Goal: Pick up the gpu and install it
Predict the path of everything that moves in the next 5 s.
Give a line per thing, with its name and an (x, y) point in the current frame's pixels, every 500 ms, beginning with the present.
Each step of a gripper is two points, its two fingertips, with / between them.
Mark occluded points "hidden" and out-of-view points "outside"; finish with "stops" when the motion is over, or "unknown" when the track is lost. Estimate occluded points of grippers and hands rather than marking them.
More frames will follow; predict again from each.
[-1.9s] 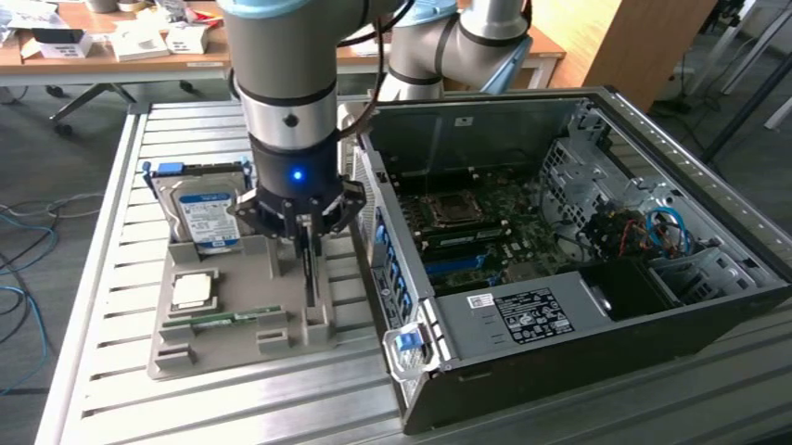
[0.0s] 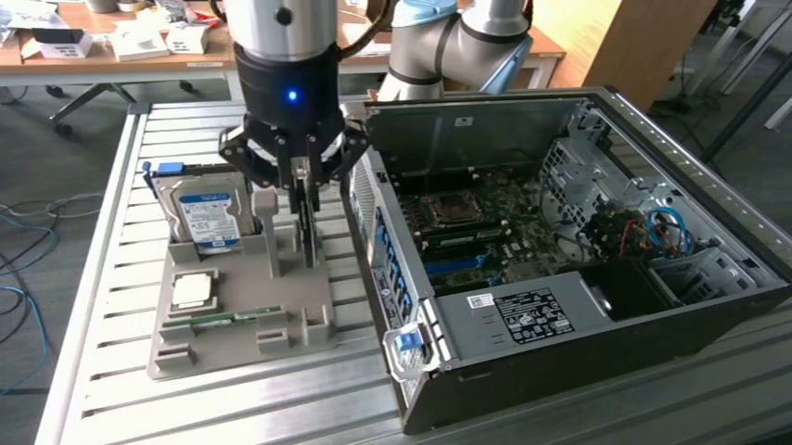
graphics card: (306, 219) (305, 202) (304, 185) (303, 168) (302, 154) (301, 140) (302, 131) (307, 130) (320, 129) (342, 127) (366, 124)
gripper: (313, 206)/(297, 208) (312, 191)/(295, 193) (311, 174)/(294, 176) (309, 156)/(292, 158) (308, 138)/(290, 140) (307, 123)/(288, 124) (307, 120)/(288, 122) (312, 120)/(292, 121) (323, 119)/(304, 120) (343, 117)/(324, 118) (367, 114)/(349, 115)

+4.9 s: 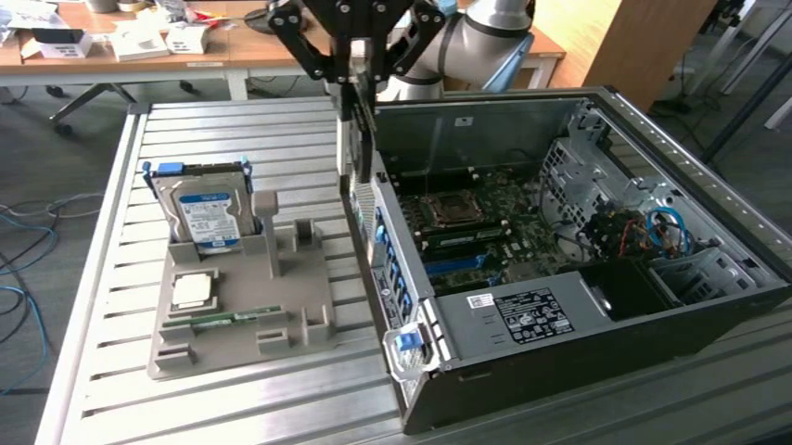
graphics card: (361, 125) (387, 122) (410, 120) (432, 117) (451, 115) (470, 113) (489, 110) (507, 108) (525, 105) (532, 104) (538, 104)
gripper: (362, 115)/(344, 116) (386, 112)/(368, 113) (408, 109)/(391, 110) (430, 107)/(414, 108) (452, 104)/(436, 105) (473, 102)/(457, 103) (493, 100)/(477, 101) (512, 98)/(497, 99) (529, 96)/(514, 97) (539, 95)/(525, 96) (549, 94)/(535, 95)

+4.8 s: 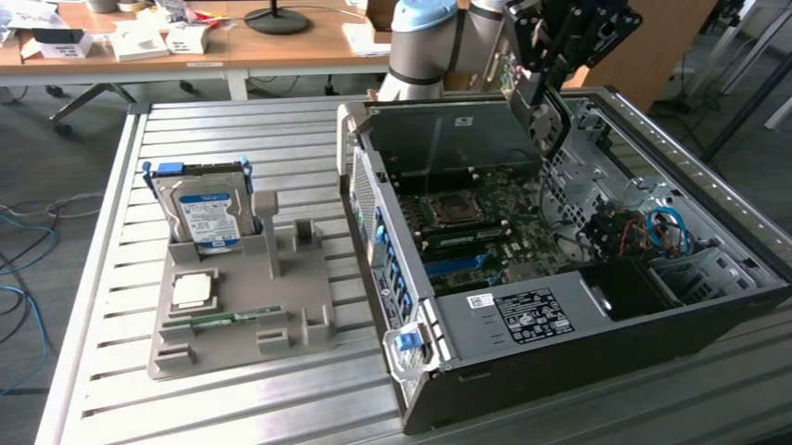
graphics card: (536, 104) (542, 103) (545, 105) (543, 109) (540, 114) (537, 121) (534, 128) (531, 135) (528, 142) (527, 145) (525, 149)
gripper: (543, 95)/(529, 96) (553, 94)/(539, 95) (553, 94)/(539, 95) (551, 99)/(537, 100) (548, 107)/(534, 108) (545, 113)/(532, 114) (543, 119)/(530, 120) (540, 126)/(527, 127) (538, 132)/(525, 133) (535, 138)/(522, 139) (533, 143)/(520, 145)

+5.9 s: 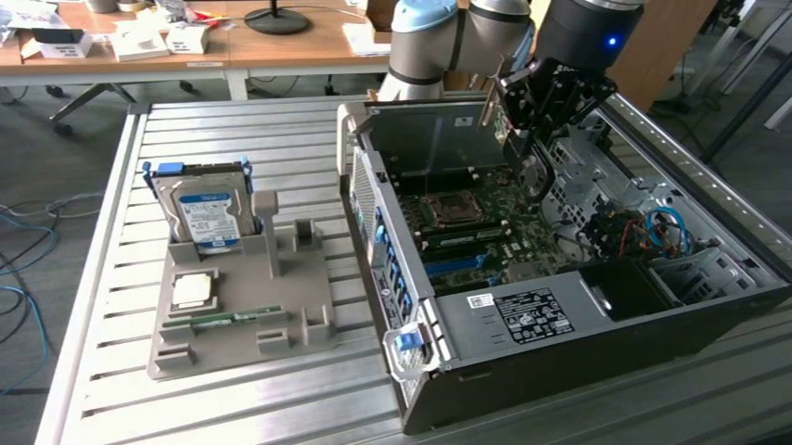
graphics card: (522, 155) (522, 155) (522, 154) (519, 154) (517, 153) (514, 153) (511, 152) (508, 152) (505, 151) stops

